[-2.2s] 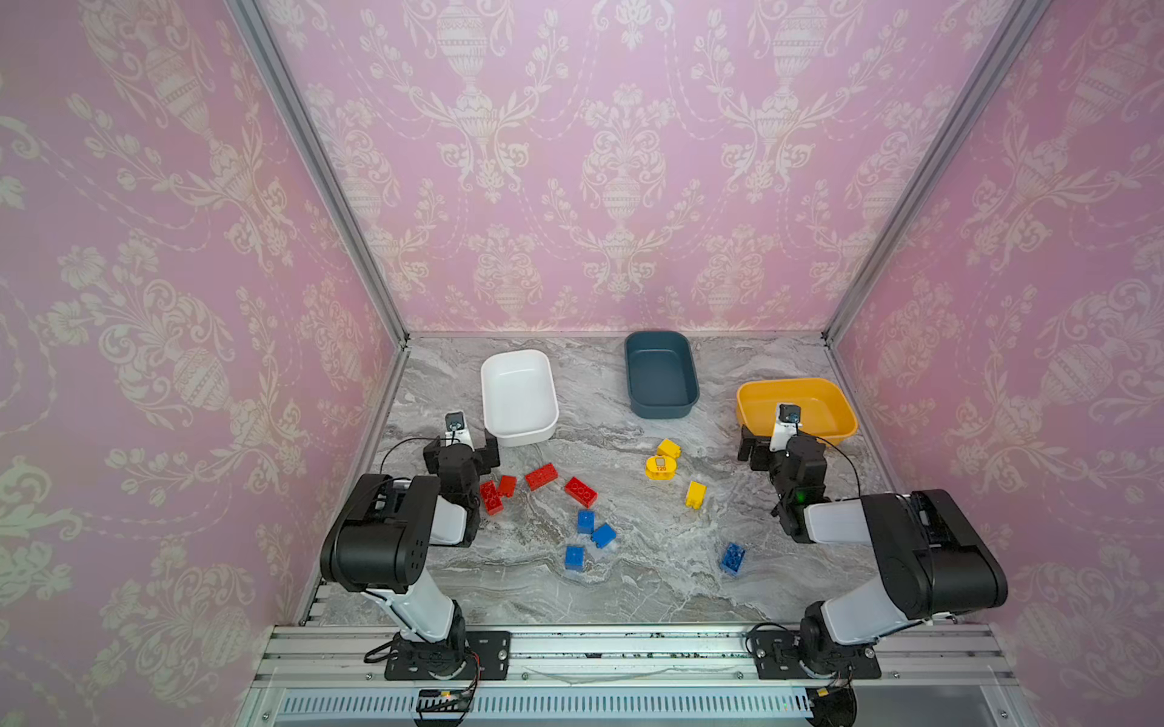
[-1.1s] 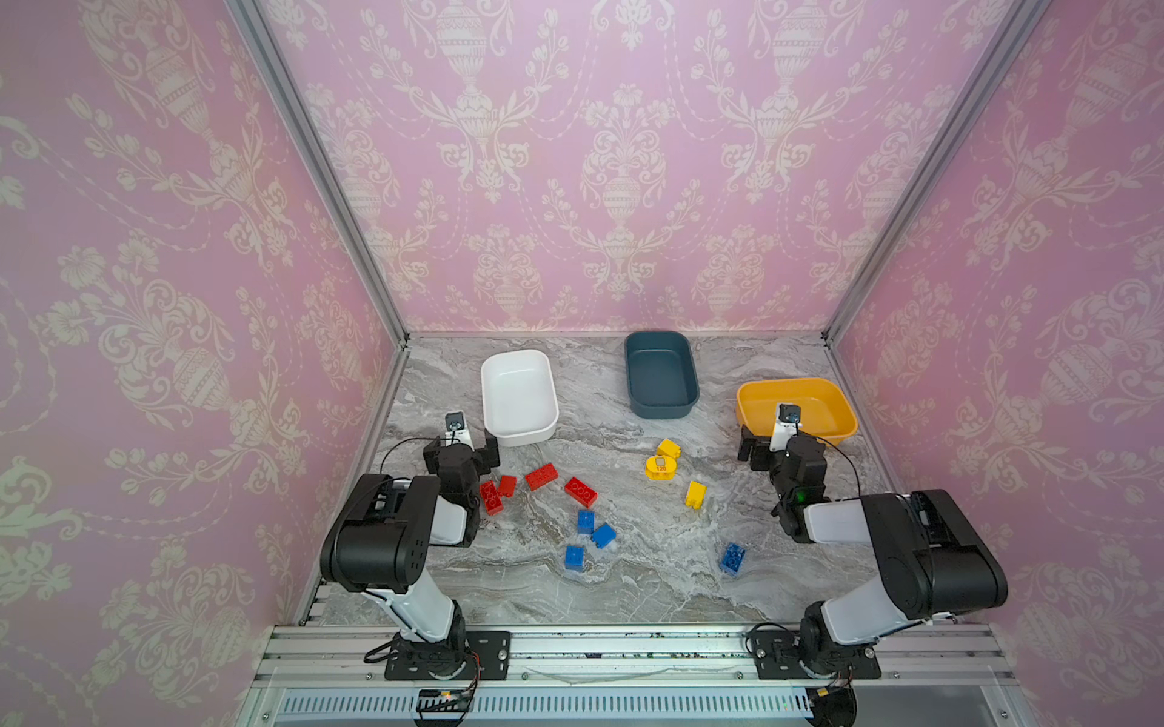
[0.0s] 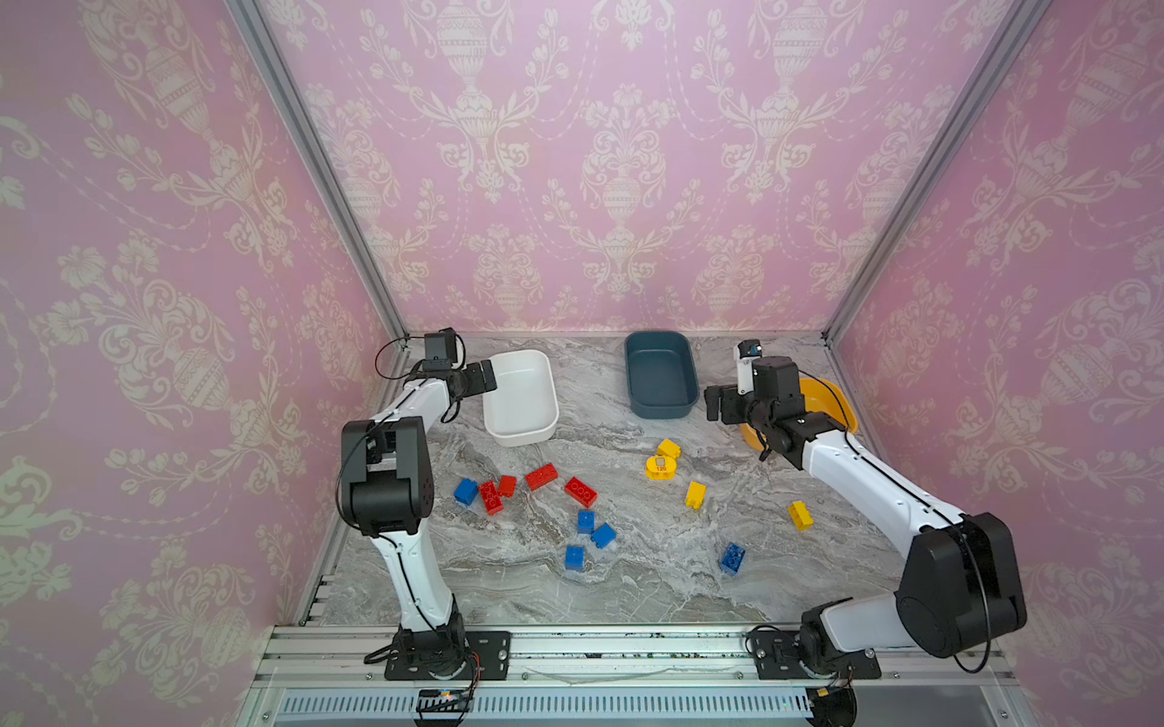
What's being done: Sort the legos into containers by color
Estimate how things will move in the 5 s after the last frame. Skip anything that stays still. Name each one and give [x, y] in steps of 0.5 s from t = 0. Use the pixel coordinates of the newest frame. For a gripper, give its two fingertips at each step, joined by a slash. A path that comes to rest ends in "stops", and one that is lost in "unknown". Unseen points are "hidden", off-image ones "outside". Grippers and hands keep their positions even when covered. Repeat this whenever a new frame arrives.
white container: [518, 396] [518, 396] [526, 397] [533, 398] [546, 401] stops
dark teal container: [662, 374] [662, 374] [662, 374] [662, 374] [662, 374] [659, 377] [650, 389] [638, 401] [628, 402] stops
robot's left gripper: [453, 384]/[491, 375] [482, 385]/[515, 375] [501, 382]/[532, 373] [500, 387]/[532, 376] [519, 387]/[549, 376] [517, 393]/[547, 381] [515, 397]/[546, 385] [509, 387]/[541, 375] stops
robot's right gripper: [706, 392]/[751, 389] [686, 372]/[728, 369] [678, 377]/[713, 378] [681, 378]/[701, 380] [682, 378]/[699, 380] [688, 381]/[692, 381] [681, 397]/[683, 397] [668, 412]/[670, 413] [659, 414]/[661, 414] [652, 414]/[664, 416] [684, 385]/[722, 397]

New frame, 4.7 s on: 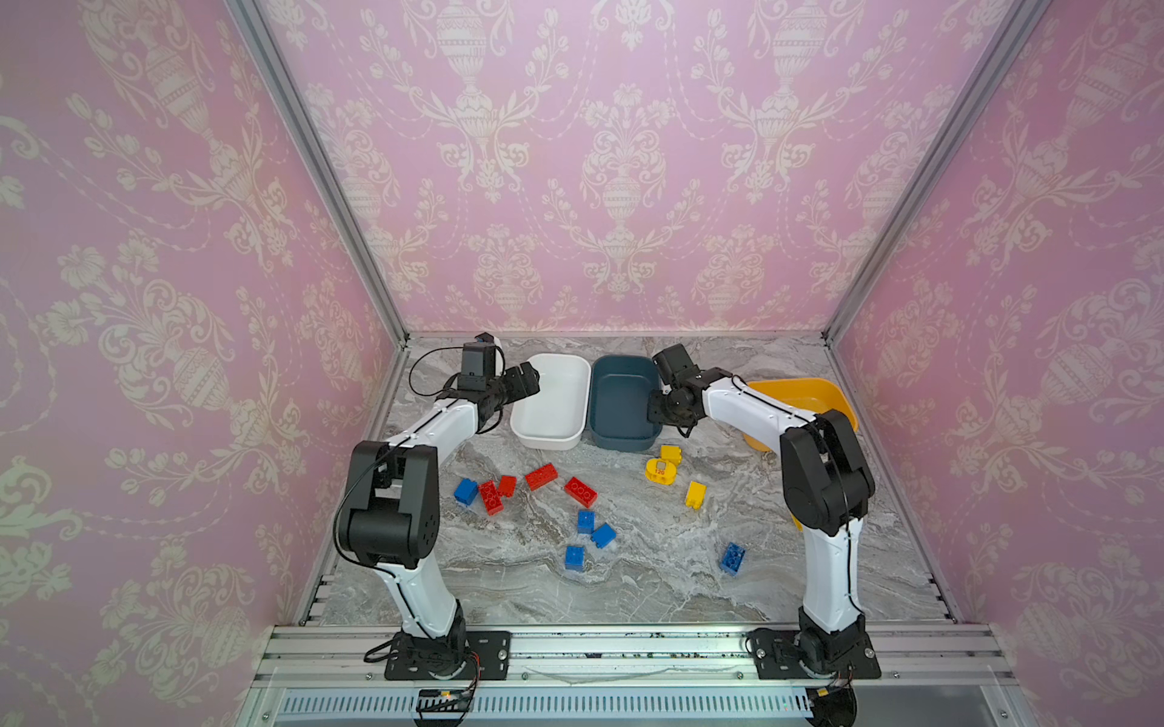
yellow container: [797, 413] [797, 413] [797, 413] [795, 414] [786, 415] [760, 411] [730, 407] [709, 406] [698, 405] stops
robot's right gripper: [650, 414]/[671, 417] [724, 385]/[761, 404] [790, 425]/[812, 447] [802, 437]/[812, 449] [805, 442]/[807, 445] [792, 426]/[795, 427] [759, 410]/[761, 410] [738, 408]/[740, 408] [728, 405]/[731, 405] [716, 409]/[737, 411] [753, 426]/[794, 438]

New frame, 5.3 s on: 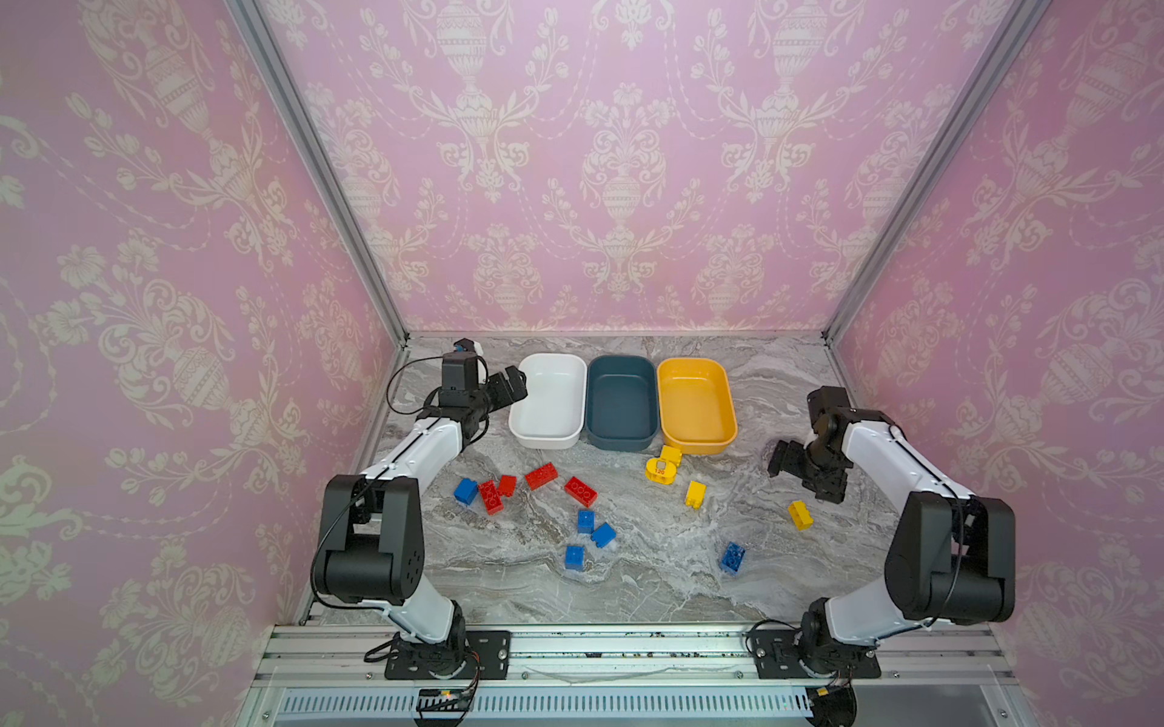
yellow rectangular lego brick: [800, 514] [800, 514] [795, 516] [777, 497] [754, 462] [717, 416] [697, 408] [689, 415] stops
robot's left gripper: [487, 392]/[523, 377] [488, 391]/[524, 376] [488, 392]/[524, 377] [487, 399]/[524, 383] [486, 406]/[523, 391] [486, 425]/[523, 410] [484, 437]/[521, 420] [486, 450]/[523, 433] [491, 477]/[522, 463] [484, 497]/[510, 485] [484, 504]/[507, 494]
robot's right gripper: [772, 475]/[814, 495] [778, 501]/[816, 516] [781, 510]/[803, 518] [785, 512]/[796, 516] [753, 464]/[764, 468] [709, 398]/[719, 400] [695, 399]/[708, 402] [690, 390]/[712, 395] [689, 391]/[723, 399] [689, 409]/[723, 417] [689, 410]/[723, 418]

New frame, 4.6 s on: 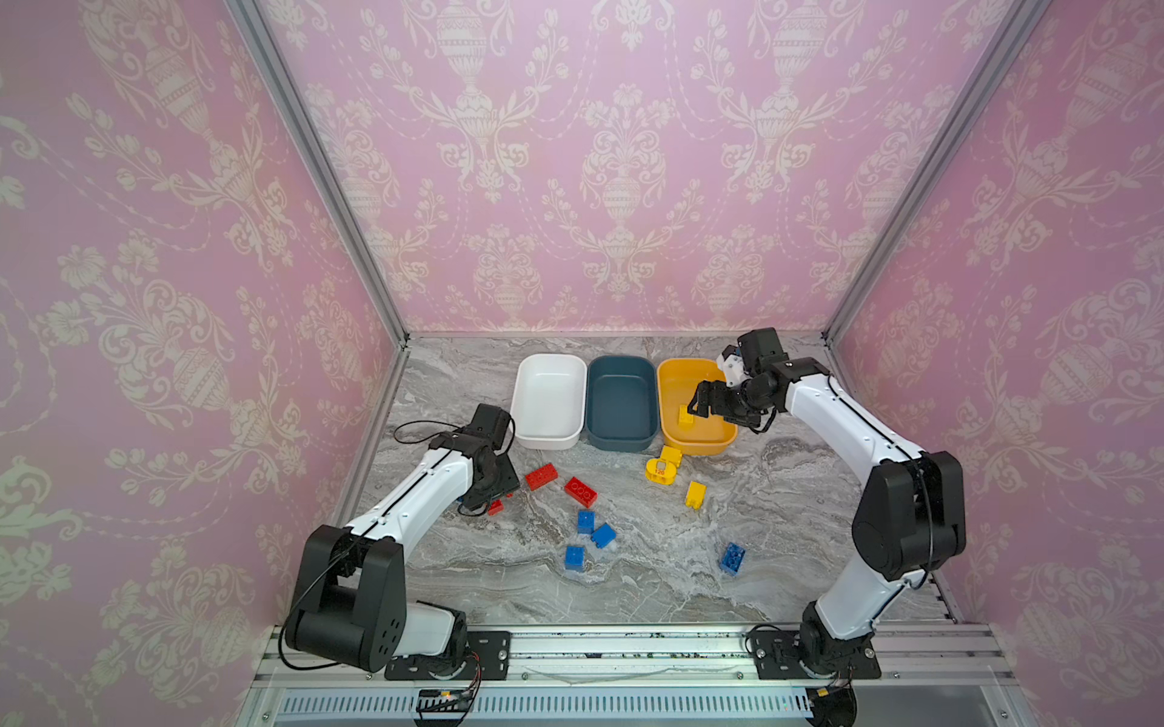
red lego brick: [489, 496] [489, 496] [489, 496] hidden hidden hidden hidden hidden [558, 420] stops
robot's left gripper: [484, 498]/[509, 486] [483, 506]/[506, 495] [482, 509]/[505, 499] [482, 513]/[502, 504] [484, 509]/[499, 503] [495, 476]/[510, 471] [525, 427]/[541, 425] [538, 417]/[553, 417] [535, 412]/[561, 411] [531, 419]/[563, 416] [520, 426]/[556, 418]
robot's right gripper: [689, 410]/[723, 417] [689, 410]/[723, 418] [689, 411]/[723, 419] [690, 413]/[724, 421] [701, 423]/[736, 432] [708, 446]/[743, 460] [709, 440]/[743, 454] [704, 445]/[738, 458] [697, 458]/[734, 470] [689, 465]/[729, 476] [682, 477]/[717, 489]

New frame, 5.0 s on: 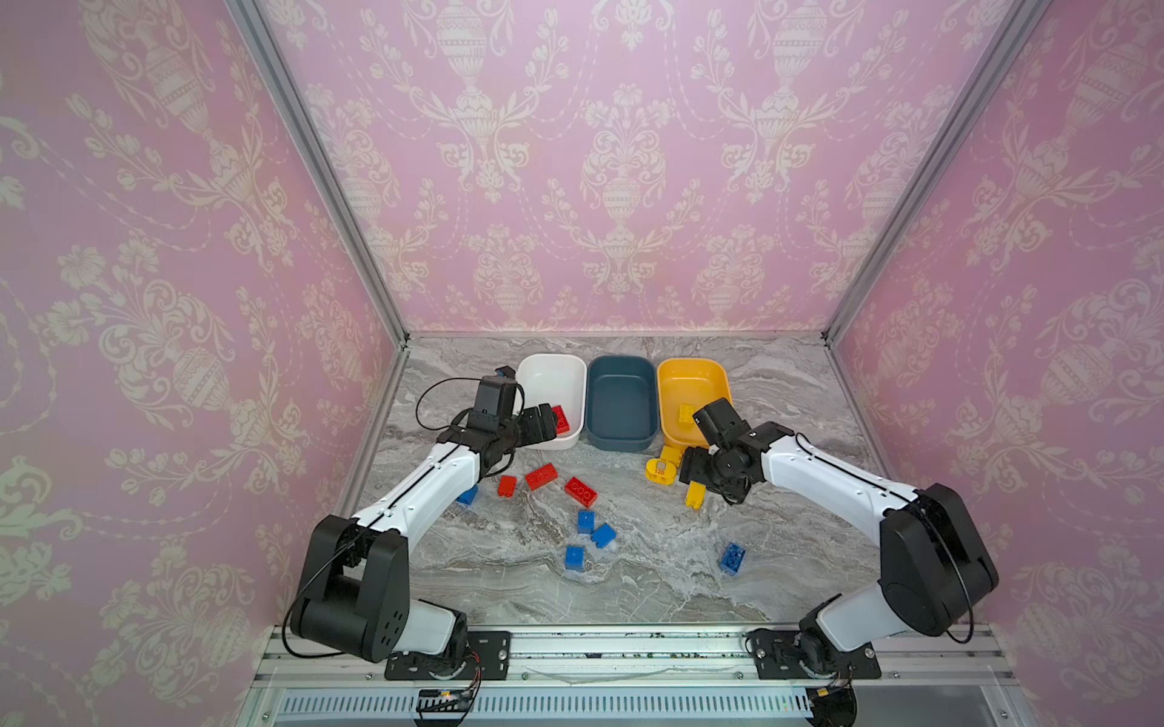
yellow rounded lego brick: [695, 494] [695, 494] [696, 496] [702, 476] [707, 441] [697, 413] [700, 420] [705, 426] stops
robot's right gripper: [682, 476]/[718, 488] [682, 488]/[711, 497] [688, 492]/[703, 498] [692, 488]/[707, 493] [706, 434]/[721, 439] [693, 406]/[706, 408] [690, 411]/[715, 412] [690, 408]/[719, 409] [698, 426]/[737, 433] [706, 485]/[748, 501] [716, 532]/[754, 555]

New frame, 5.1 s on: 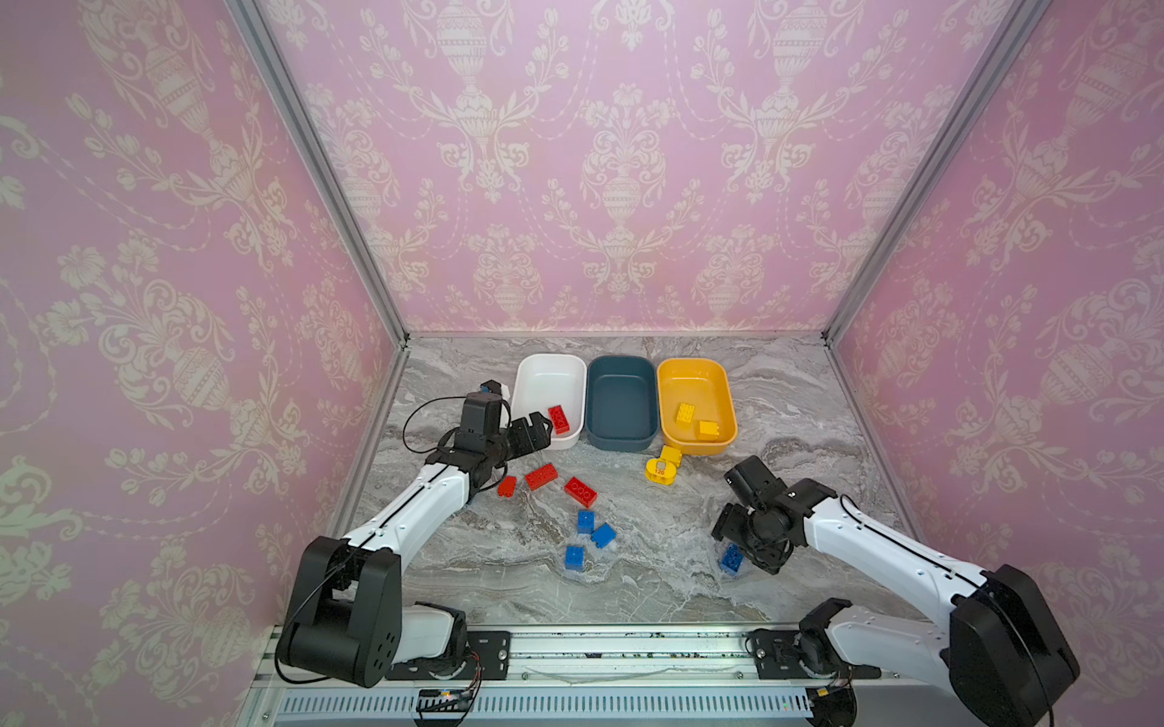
blue lego brick: [731, 558] [731, 558] [730, 556] [706, 513] [657, 441] [628, 405] stops
robot's left gripper: [515, 438]/[551, 425] [515, 438]/[551, 425] [515, 438]/[551, 425] [514, 440]/[550, 427] [512, 450]/[548, 436] [510, 451]/[547, 438] [508, 451]/[545, 438] [508, 452]/[545, 438] [504, 460]/[541, 446] [481, 465]/[521, 455] [450, 478]/[488, 473]
robot's right gripper: [717, 537]/[752, 560] [717, 547]/[744, 564] [723, 551]/[738, 561] [703, 511]/[718, 518] [647, 430]/[661, 433] [615, 392]/[628, 394] [612, 392]/[631, 395] [611, 390]/[632, 393] [607, 390]/[636, 393] [618, 408]/[652, 409] [635, 432]/[671, 432]

